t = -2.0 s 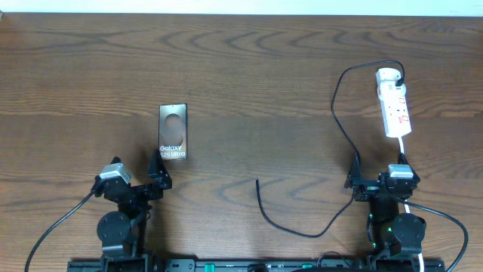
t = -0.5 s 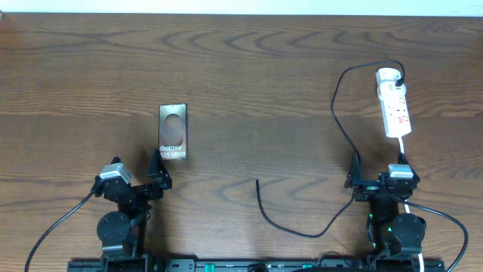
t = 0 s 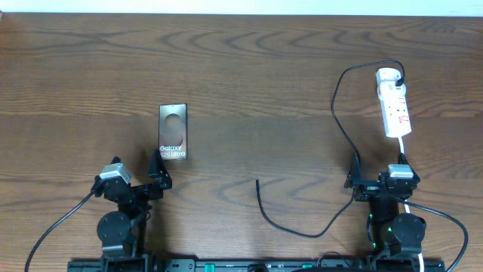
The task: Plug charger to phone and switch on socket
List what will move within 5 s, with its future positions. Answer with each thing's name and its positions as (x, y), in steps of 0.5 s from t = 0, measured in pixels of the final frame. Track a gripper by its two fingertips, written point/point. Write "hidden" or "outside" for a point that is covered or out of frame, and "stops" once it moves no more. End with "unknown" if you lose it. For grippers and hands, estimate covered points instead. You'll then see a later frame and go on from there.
robot's left gripper: (121, 159)/(158, 152) (126, 155)/(164, 152) (114, 102)/(157, 96) (128, 95)/(166, 87) (140, 108)/(176, 103) (148, 113)/(184, 113) (152, 126)/(186, 125) (153, 124)/(187, 123) (158, 130)/(191, 129) stops

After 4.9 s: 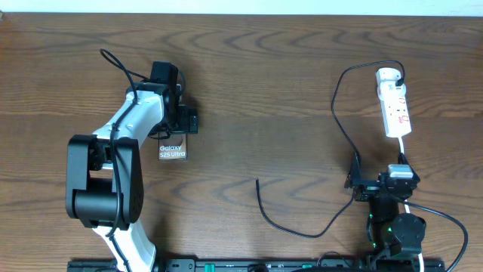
Galaxy smartphone: (173, 131) (173, 131) (173, 131) (173, 131) (173, 131) (174, 131) (174, 131) (174, 131) (177, 108) (186, 96) (192, 97)
robot's left gripper: (159, 130)/(192, 129) (160, 133)/(192, 132) (160, 134)/(192, 133) (160, 135)/(192, 133) (162, 134)/(190, 133) (164, 134)/(187, 134) (164, 134)/(187, 133) (164, 133)/(187, 132) (171, 112)/(195, 110) (178, 103)/(195, 84) (197, 111)/(194, 80)

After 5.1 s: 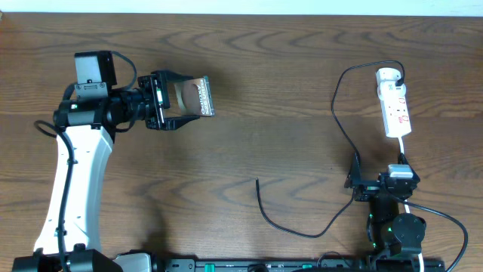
Galaxy smartphone: (192, 97) (195, 96) (173, 112) (152, 128) (148, 132) (152, 135) (155, 138) (159, 138) (162, 138) (166, 138) (170, 139)
robot's left gripper: (197, 111)/(193, 79) (199, 111)/(194, 79) (180, 116)/(184, 88) (139, 137)/(154, 113) (136, 139)/(151, 115) (140, 141)/(152, 115) (149, 150)/(153, 122) (159, 151)/(160, 123) (156, 151)/(157, 123) (162, 151)/(163, 123) (164, 151)/(165, 123)
robot's right gripper: (355, 154)/(397, 155) (355, 154)/(397, 155) (355, 154)/(397, 155) (355, 154)/(397, 155) (349, 152)/(391, 148) (332, 113)/(368, 101) (257, 87)/(262, 83) (202, 110)/(209, 115) (181, 126)/(190, 130) (172, 134)/(182, 137) (172, 138)/(180, 140)

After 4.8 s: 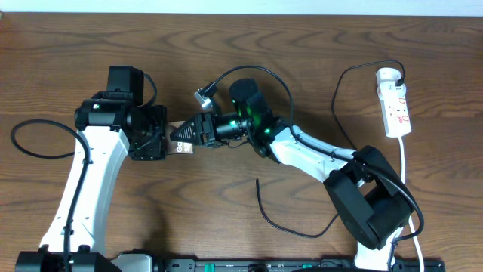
Galaxy smartphone: (168, 138) (173, 139) (176, 139) (177, 139) (179, 140) (179, 140) (179, 139) (179, 139) (178, 139) (181, 136) (190, 118)
robot's left gripper: (163, 151)/(164, 123) (168, 152)/(170, 124) (171, 152)/(173, 124) (172, 152)/(174, 124) (175, 152)/(177, 124) (175, 152)/(177, 124) (175, 152)/(177, 124) (175, 152)/(177, 124) (175, 156)/(178, 120) (174, 156)/(181, 120) (174, 131)/(185, 96)
robot's right gripper: (172, 137)/(182, 141) (172, 137)/(180, 140) (173, 137)/(180, 139) (174, 137)/(179, 139) (175, 138)/(179, 139) (176, 138)/(178, 138) (177, 137)/(178, 138) (178, 138)/(178, 138) (177, 138)/(178, 138) (179, 136)/(179, 136) (199, 114)/(199, 114)

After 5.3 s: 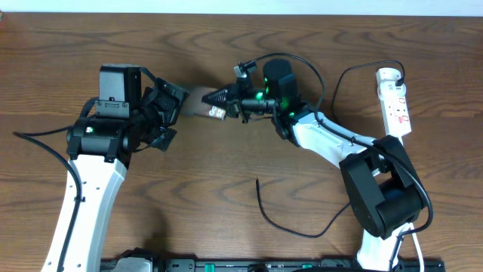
Galaxy smartphone: (196, 101) (191, 83) (188, 83) (186, 81) (184, 79) (182, 78) (181, 77) (179, 76) (179, 75) stops
robot's left gripper: (175, 125)/(188, 91) (175, 98)/(187, 65) (167, 95)/(178, 61) (162, 86)/(168, 59) (163, 82)/(168, 58) (160, 72)/(165, 49) (169, 74)/(173, 54) (171, 68)/(172, 60) (171, 64)/(172, 59) (171, 59)/(172, 54) (172, 57)/(172, 54)
robot's right gripper: (203, 97)/(203, 98) (197, 81)/(197, 81) (191, 82)/(191, 83) (190, 82)/(190, 82) (185, 83)/(185, 83) (185, 81)/(185, 81) (188, 78)/(188, 79) stops

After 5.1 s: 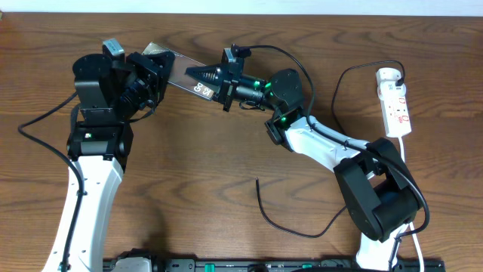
Galaxy smartphone: (179, 72) (179, 71) (180, 71) (160, 78) (135, 88) (143, 105) (163, 117) stops
robot's left gripper: (172, 56)/(172, 54) (172, 55)/(172, 54) (172, 55)/(172, 54) (131, 55)/(131, 54) (112, 67)/(112, 66) (146, 94)/(146, 93) (164, 99)/(164, 98) stops
robot's right gripper: (188, 75)/(188, 75) (188, 74)/(188, 75) (190, 61)/(185, 90) (202, 55)/(196, 84) (212, 83)/(223, 102) (261, 129)/(298, 133) (260, 169)/(294, 169) (249, 193)/(276, 192) (259, 191)/(264, 191) (262, 191)/(262, 191) (263, 197)/(263, 197)

